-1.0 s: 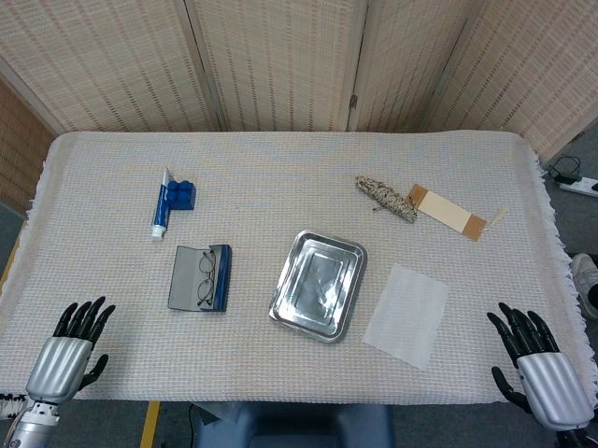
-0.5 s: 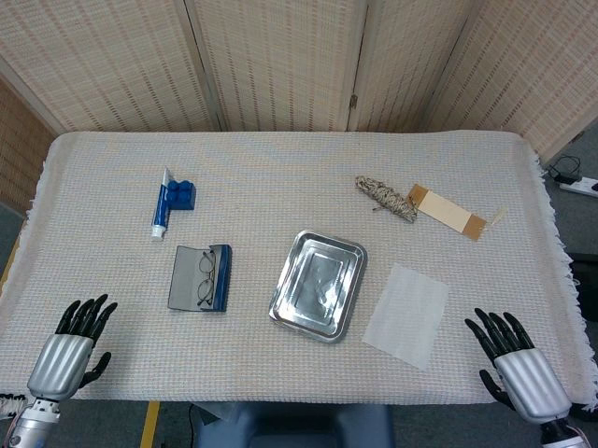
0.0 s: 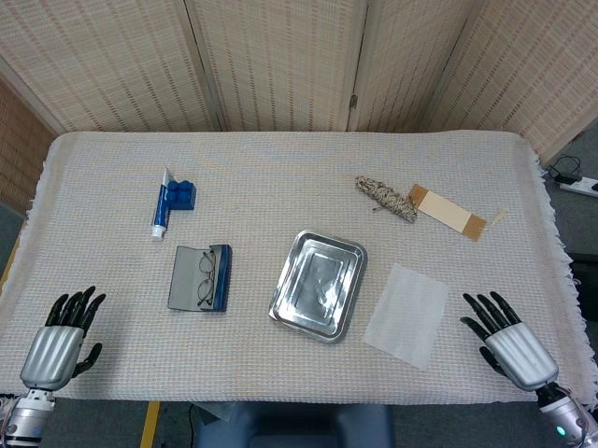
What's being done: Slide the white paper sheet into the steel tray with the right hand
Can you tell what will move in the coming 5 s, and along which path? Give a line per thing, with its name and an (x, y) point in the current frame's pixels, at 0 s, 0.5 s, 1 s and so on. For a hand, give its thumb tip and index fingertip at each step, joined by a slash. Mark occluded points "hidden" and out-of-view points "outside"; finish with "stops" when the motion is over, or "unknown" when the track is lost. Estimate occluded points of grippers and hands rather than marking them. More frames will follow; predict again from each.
white paper sheet: (407, 315) (407, 315) (407, 315) (407, 315) (405, 318) (403, 312) (392, 291) (347, 284) (332, 290) (322, 288) (316, 284)
left robot hand: (99, 344)/(104, 295) (93, 335)/(96, 287) (88, 335)/(92, 286) (86, 334)/(88, 286) (83, 334)/(84, 285) (82, 333)/(83, 285) (84, 333)/(85, 285) (75, 329)/(73, 280) (69, 329)/(65, 279) stops
right robot hand: (481, 348)/(461, 319) (467, 331)/(449, 305) (451, 327)/(435, 303) (440, 326)/(421, 301) (436, 331)/(427, 318) (435, 324)/(428, 311) (426, 305)/(420, 290) (381, 298)/(374, 285) (363, 299)/(356, 287) (353, 296)/(345, 285) (346, 292)/(337, 282)

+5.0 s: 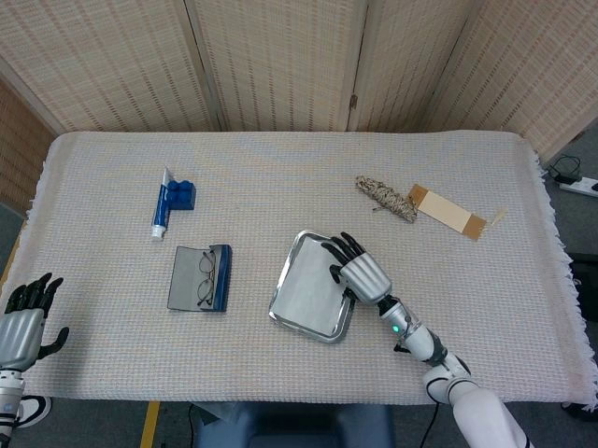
white paper sheet: (316, 284) (314, 283) (313, 281) (304, 280) (301, 279) (301, 279) (301, 279) (301, 279) (308, 281) (314, 284) (317, 285)
right robot hand: (346, 292)/(337, 282) (344, 289)/(312, 247) (340, 283)/(307, 247) (339, 279)/(315, 245) (340, 284)/(317, 247) (333, 291)/(305, 257) (323, 292)/(302, 271) (320, 297)/(302, 277) (325, 298)/(308, 280) (334, 300)/(317, 282) (335, 299)/(320, 281)

